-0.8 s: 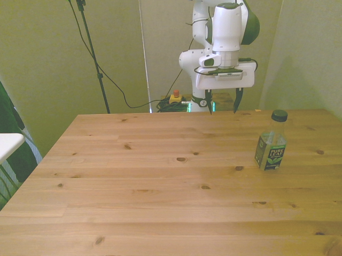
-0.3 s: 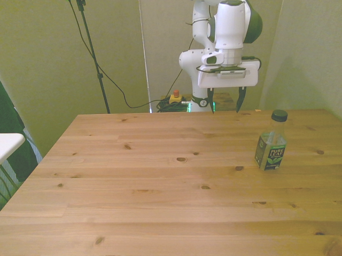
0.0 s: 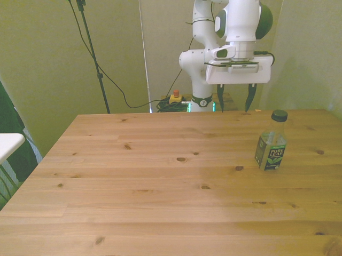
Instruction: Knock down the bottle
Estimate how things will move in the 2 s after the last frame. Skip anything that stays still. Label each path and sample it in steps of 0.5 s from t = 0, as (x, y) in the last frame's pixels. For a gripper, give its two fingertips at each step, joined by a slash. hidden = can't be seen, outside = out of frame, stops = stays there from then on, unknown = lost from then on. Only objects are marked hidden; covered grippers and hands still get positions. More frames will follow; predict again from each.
clear tea bottle with green label: (272, 144) (272, 144) (272, 144) (284, 162) (295, 180)
robot gripper: (223, 112)/(246, 112) (254, 117)/(266, 117) (274, 121)/(276, 121) (283, 134)/(286, 135) (293, 148)/(295, 148)

